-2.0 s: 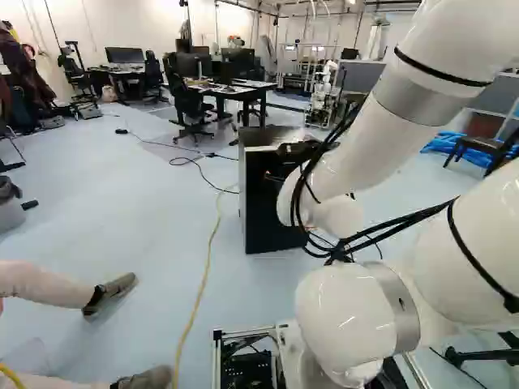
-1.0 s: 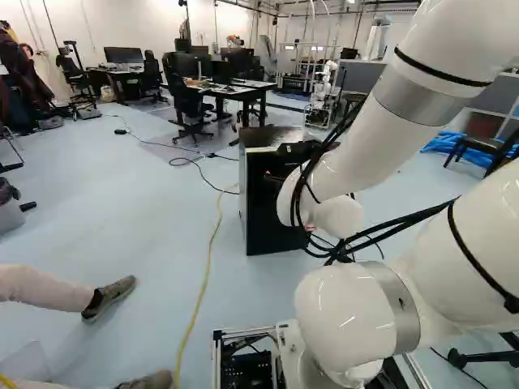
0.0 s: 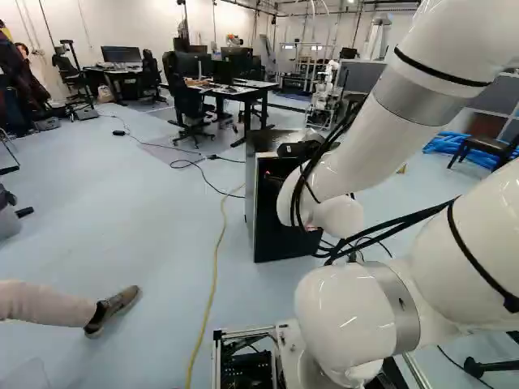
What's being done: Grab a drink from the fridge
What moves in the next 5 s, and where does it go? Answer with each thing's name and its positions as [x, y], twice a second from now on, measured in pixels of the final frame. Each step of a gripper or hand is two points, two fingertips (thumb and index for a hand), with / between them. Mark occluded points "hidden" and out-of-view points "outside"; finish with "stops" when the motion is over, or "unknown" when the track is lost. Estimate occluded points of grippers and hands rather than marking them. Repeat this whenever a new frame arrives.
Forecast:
hand (with wristwatch) on the left: outside [2, 336]/[6, 323] [8, 322]/[22, 311] [28, 306]/[50, 299] [53, 303]/[73, 296] [66, 303]/[84, 296] [73, 302]/[90, 294] [77, 301]/[94, 294] stops
hand on the right: outside outside [6, 328]/[24, 335] [24, 321]/[41, 329] [49, 318]/[64, 326] [62, 319]/[77, 326] [70, 318]/[86, 324] [75, 317]/[92, 323] stops
robot's right gripper: [268, 172]/[303, 171] [268, 172]/[303, 171] [264, 170]/[299, 170] [259, 170]/[293, 171] [254, 174]/[288, 177] [251, 177]/[284, 180] [248, 176]/[280, 180] [246, 174]/[277, 179] [245, 175]/[274, 181] [245, 170]/[272, 178] [250, 167]/[276, 178]

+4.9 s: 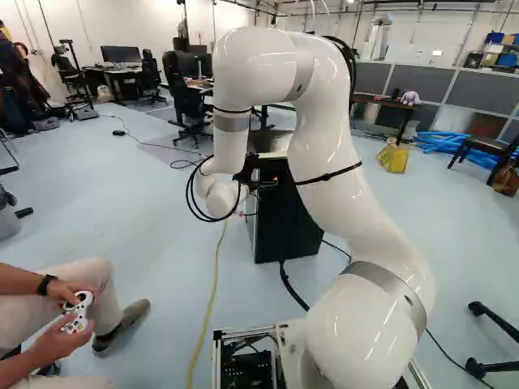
hand (with wristwatch) on the left: [76, 303]/[96, 295] [75, 303]/[96, 295] [76, 303]/[96, 295] [76, 302]/[96, 295] [76, 304]/[96, 294] [74, 304]/[95, 294] [73, 305]/[95, 294] [72, 305]/[95, 294] [70, 306]/[95, 294] stops
robot's right gripper: [249, 168]/[275, 178] [254, 166]/[278, 178] [258, 164]/[282, 178] [258, 163]/[282, 177] [257, 163]/[281, 176] [257, 162]/[280, 176] [257, 162]/[281, 176] [259, 163]/[282, 176] [261, 163]/[284, 177] [263, 165]/[286, 180] [265, 169]/[290, 184]

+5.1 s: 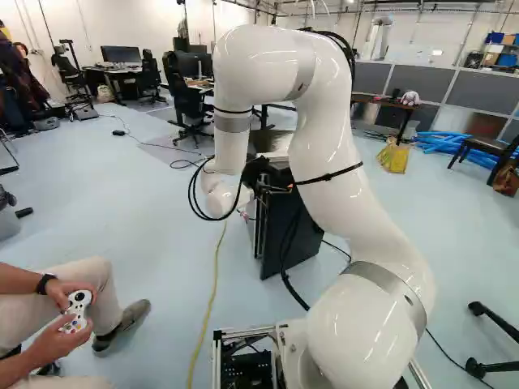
black mini fridge door: [298, 214] [300, 217] [301, 219] [302, 220] [306, 224] [311, 228] [319, 232] [330, 235] [341, 236] [350, 236] [359, 235]
robot's right gripper: [266, 170]/[290, 185] [269, 175]/[294, 190] [272, 180]/[300, 194] [278, 182]/[307, 197] [287, 185]/[318, 199] [299, 190]/[331, 206] [316, 197]/[350, 215] [337, 204]/[372, 227] [358, 209]/[391, 236] [377, 209]/[404, 240] [393, 206]/[412, 239]

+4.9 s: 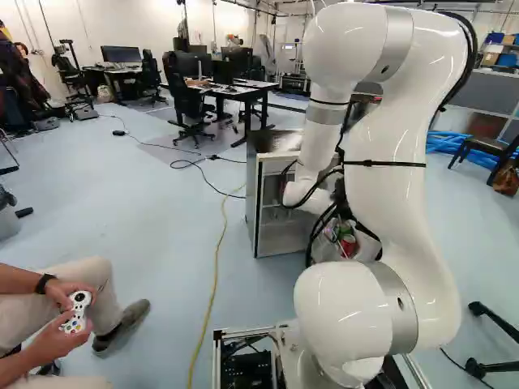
black mini fridge door: [358, 236] [365, 234] [370, 232] stops
hand (with wristwatch) on the left: [69, 308]/[95, 294] [70, 307]/[95, 295] [70, 305]/[94, 295] [69, 305]/[94, 295] [70, 305]/[94, 294] [71, 304]/[94, 294] [71, 305]/[94, 294] [71, 305]/[94, 294] [73, 304]/[94, 294] [75, 303]/[94, 293] [77, 301]/[95, 293]
robot's right gripper: [390, 207]/[411, 239] [406, 205]/[420, 238] [415, 203]/[426, 236] [400, 199]/[422, 230] [374, 194]/[406, 220] [347, 190]/[383, 209] [326, 188]/[360, 201] [306, 193]/[338, 201] [294, 197]/[324, 202] [284, 202]/[312, 204] [282, 205]/[309, 206]

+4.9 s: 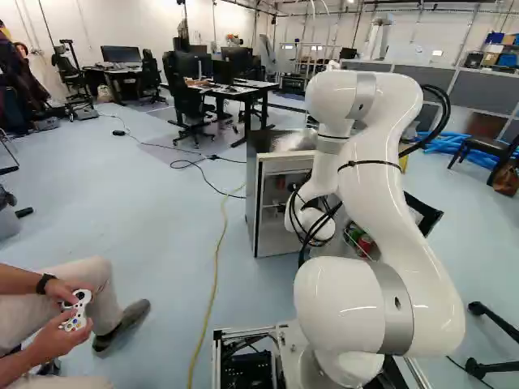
hand (with wristwatch) on the left: [76, 301]/[94, 293] [80, 301]/[97, 293] [84, 297]/[101, 291] [97, 303]/[113, 295] [118, 302]/[132, 295] [129, 305]/[144, 299] [143, 303]/[154, 295] [151, 302]/[158, 292] stops
hand on the right: [73, 313]/[92, 321] [77, 312]/[95, 320] [80, 310]/[100, 317] [93, 316]/[113, 323] [114, 318]/[132, 327] [129, 322]/[145, 332] [144, 318]/[159, 327] [152, 313]/[167, 321] stops
robot's right gripper: [282, 205]/[308, 206] [283, 204]/[308, 206] [283, 199]/[308, 201] [283, 194]/[306, 196] [281, 191]/[304, 192] [281, 190]/[303, 191] [284, 190]/[299, 190] stops

